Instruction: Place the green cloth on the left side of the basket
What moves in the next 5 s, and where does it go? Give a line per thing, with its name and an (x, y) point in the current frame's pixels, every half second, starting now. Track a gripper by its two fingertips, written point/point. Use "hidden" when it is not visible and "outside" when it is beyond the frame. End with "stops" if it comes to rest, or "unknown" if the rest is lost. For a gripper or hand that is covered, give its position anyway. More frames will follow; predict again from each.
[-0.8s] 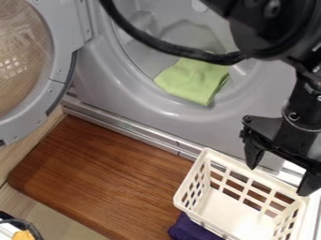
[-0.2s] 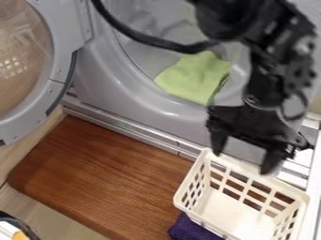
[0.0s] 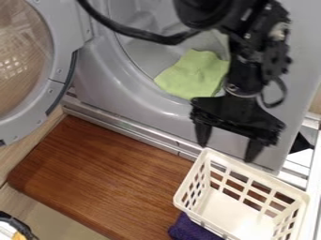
green cloth: (195, 77) (195, 77) (195, 77) (194, 77) (193, 77) (184, 75) (182, 73) (183, 72) (180, 75) (162, 101) (136, 142)
black robot gripper: (203, 147)/(248, 162) (185, 122)/(230, 130) (173, 102)/(217, 106) (171, 91)/(214, 95) (178, 89)/(216, 93) (177, 90)/(207, 94) (183, 92)/(199, 93) (186, 93)/(196, 92) (181, 92)/(191, 92) (162, 115)/(173, 114) (136, 152)/(148, 151)

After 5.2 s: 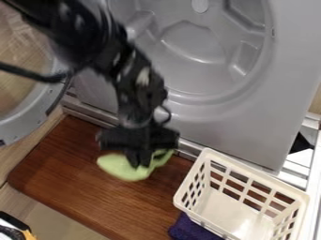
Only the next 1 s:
green cloth: (135, 158) (135, 174) (135, 181)
black robot gripper: (134, 168)/(146, 167) (138, 187)/(148, 186) (135, 194)/(150, 191)

